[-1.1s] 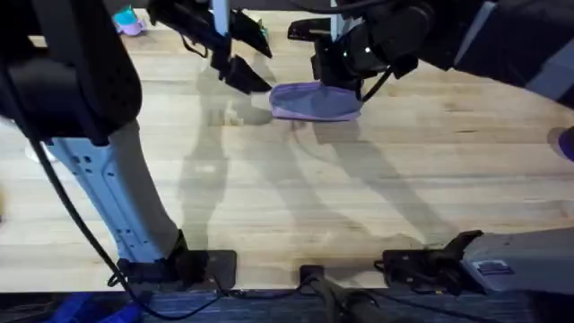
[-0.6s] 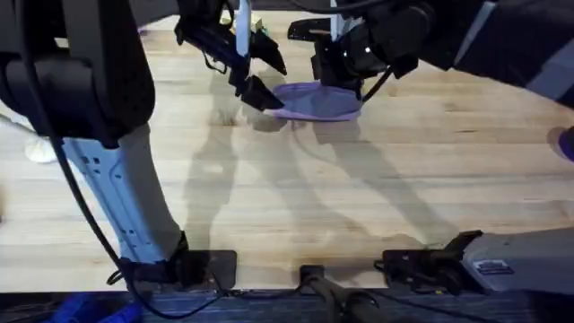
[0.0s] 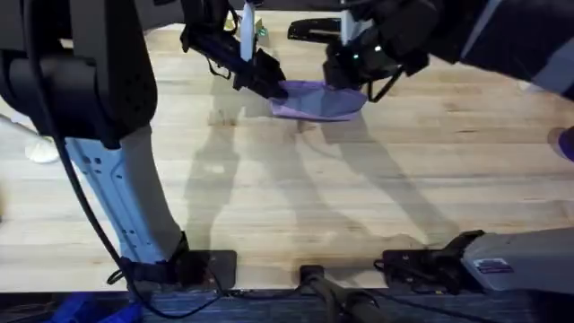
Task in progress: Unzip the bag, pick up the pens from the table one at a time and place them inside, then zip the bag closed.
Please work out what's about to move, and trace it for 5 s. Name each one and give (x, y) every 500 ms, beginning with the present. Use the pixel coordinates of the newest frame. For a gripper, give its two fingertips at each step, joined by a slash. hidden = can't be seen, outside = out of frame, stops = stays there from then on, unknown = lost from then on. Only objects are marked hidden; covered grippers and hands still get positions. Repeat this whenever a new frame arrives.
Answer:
robot's right gripper: (339, 75)/(339, 75) (393, 72)/(393, 72) (361, 54)/(411, 46) (326, 78)/(373, 75) (326, 87)/(377, 85) (315, 92)/(361, 94) (302, 96)/(342, 98) (321, 88)/(339, 89) (328, 83)/(328, 83) (342, 89)/(343, 89) (406, 77)/(406, 77)

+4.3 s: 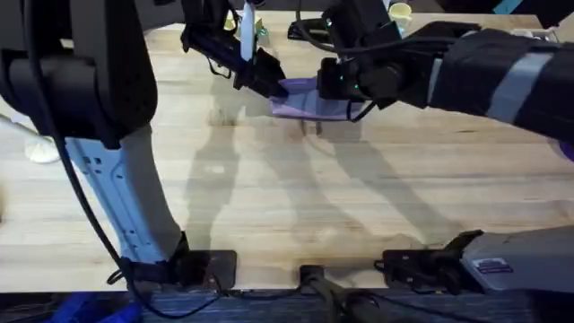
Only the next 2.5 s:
robot's left gripper: (290, 90)/(290, 90) (294, 91)/(294, 92) (293, 91)/(293, 91) (293, 91)/(293, 91) (293, 90)/(293, 92) (288, 78)/(288, 105)
robot's right gripper: (333, 82)/(333, 82) (371, 81)/(371, 81) (435, 76)/(435, 76) (415, 51)/(467, 59) (423, 55)/(485, 57) (422, 67)/(484, 68)

